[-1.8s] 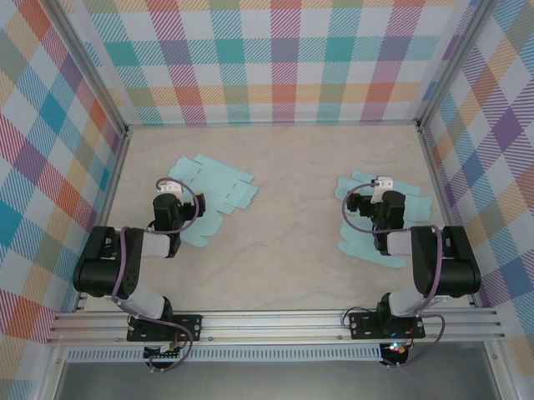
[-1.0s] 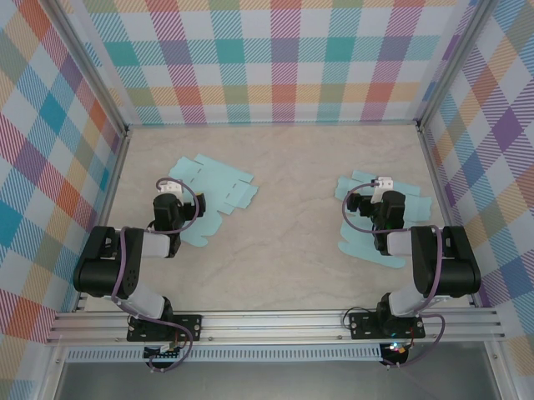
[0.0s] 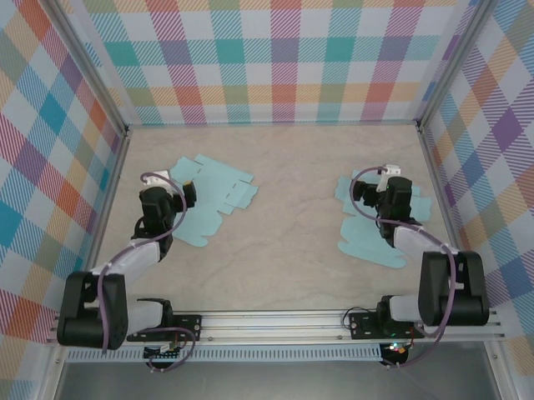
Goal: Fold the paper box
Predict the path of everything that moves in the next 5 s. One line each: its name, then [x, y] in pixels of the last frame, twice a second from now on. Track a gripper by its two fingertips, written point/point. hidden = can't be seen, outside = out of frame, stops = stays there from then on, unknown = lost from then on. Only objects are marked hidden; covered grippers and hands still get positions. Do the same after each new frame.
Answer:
light blue paper box blank: [204, 198] [204, 198] [204, 198] [204, 198] [215, 203] [225, 208] [236, 213] [246, 214] [253, 213] [259, 212] [269, 216]
robot's left gripper: [156, 188]/[186, 184] [141, 200]/[168, 185] [151, 209]/[177, 194] [154, 210]/[179, 195] [155, 212]/[180, 196] [156, 201]/[182, 187] [179, 157]/[202, 159] [215, 162]/[225, 173] [223, 179]/[230, 188] [228, 185]/[228, 185] [240, 189]/[240, 190]
robot's right gripper: [357, 181]/[385, 184] [315, 177]/[338, 185] [261, 193]/[276, 199] [246, 192]/[259, 198] [241, 191]/[249, 194] [251, 187]/[252, 187] [277, 182]/[277, 182] [287, 183]/[287, 182] [287, 182]/[288, 182] [290, 181]/[290, 181] [308, 181]/[314, 180]

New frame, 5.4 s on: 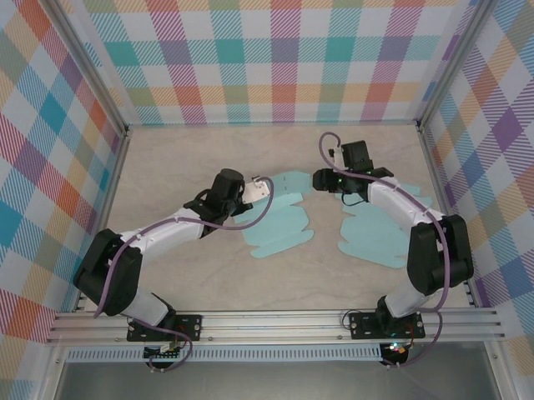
light blue paper box blank: [272, 213] [273, 206] [275, 205] [277, 206] [279, 208] stops
robot's left gripper: [245, 186]/[245, 187] [245, 182]/[245, 182] [248, 184]/[248, 184] [249, 186]/[249, 186] [253, 182]/[253, 182] [253, 179]/[253, 180] [257, 180]/[257, 180] [261, 183]/[261, 183] stops
robot's right gripper: [315, 181]/[328, 182] [299, 178]/[302, 180] [297, 165]/[299, 169] [305, 162]/[310, 166] [303, 157]/[313, 163] [289, 163]/[301, 167] [287, 167]/[293, 170] [292, 175]/[302, 180] [315, 192]/[326, 197] [311, 199]/[322, 204] [304, 189]/[309, 192]

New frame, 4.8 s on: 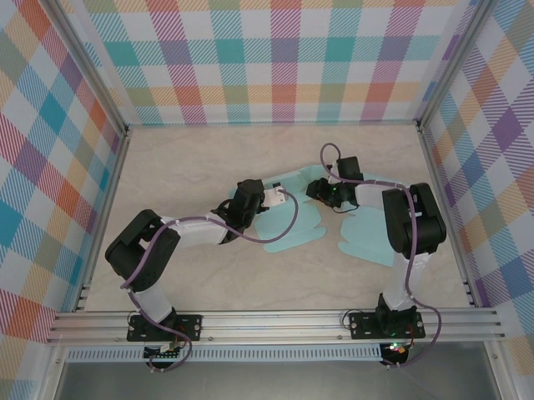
robot's right gripper: [307, 193]/[314, 197] [302, 188]/[306, 191] [295, 188]/[300, 192] [304, 191]/[313, 197] [334, 175]/[347, 181] [330, 148]/[338, 153] [318, 156]/[324, 160] [311, 165]/[315, 169] [306, 170]/[309, 174] [304, 177]/[308, 181] [297, 186]/[304, 189]

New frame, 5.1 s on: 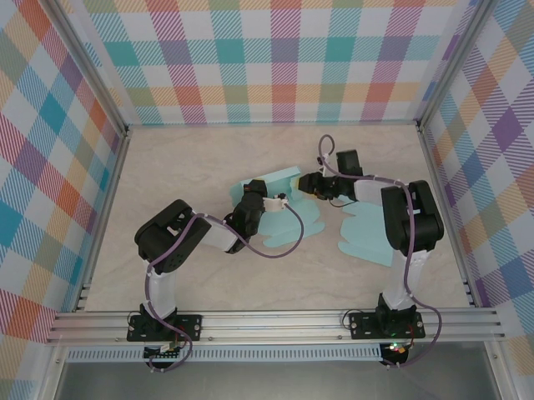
light blue paper box blank: [278, 206] [278, 203] [278, 203] [285, 210] [293, 216] [297, 213] [299, 209] [293, 212] [288, 215] stops
robot's left gripper: [261, 180]/[261, 181] [262, 180]/[262, 180] [262, 179]/[262, 179] [270, 187]/[270, 187] [279, 191]/[279, 191] [282, 189]/[282, 192] [257, 160]/[277, 183] [188, 171]/[219, 166] [218, 185]/[244, 180] [229, 189]/[254, 184] [242, 190]/[267, 185]
robot's right gripper: [296, 187]/[303, 190] [295, 184]/[303, 185] [296, 182]/[300, 182] [306, 194]/[313, 195] [314, 197]/[320, 198] [320, 197]/[322, 197] [326, 196]/[328, 196] [316, 196]/[317, 196] [307, 197]/[309, 197] stops

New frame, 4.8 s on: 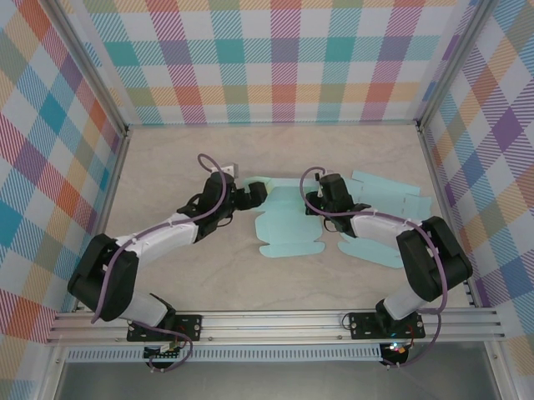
robot's left gripper: [236, 192]/[262, 188] [241, 190]/[265, 183] [213, 207]/[236, 199] [232, 222]/[246, 217] [250, 209]/[259, 206] [261, 205]/[266, 203] [264, 207]/[269, 205] [263, 207]/[268, 206] [251, 204]/[255, 203] [254, 208]/[258, 208] [267, 209]/[269, 208]

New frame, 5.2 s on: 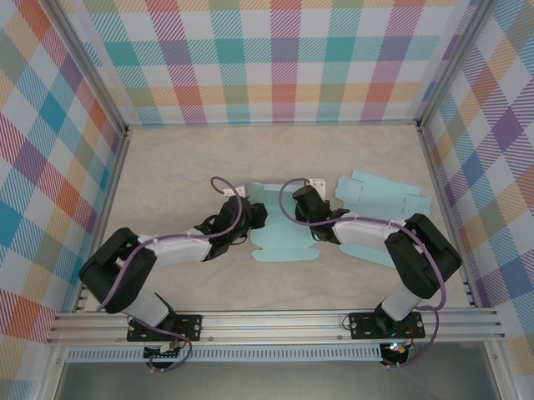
robot's left gripper: [261, 208]/[264, 208] [236, 204]/[242, 203] [199, 201]/[205, 199] [219, 196]/[223, 194] [232, 194]/[235, 193] [247, 202]/[249, 202] [252, 209]/[255, 209] [252, 213]/[258, 214] [254, 214]/[260, 216] [254, 208]/[260, 209] [252, 202]/[252, 202]

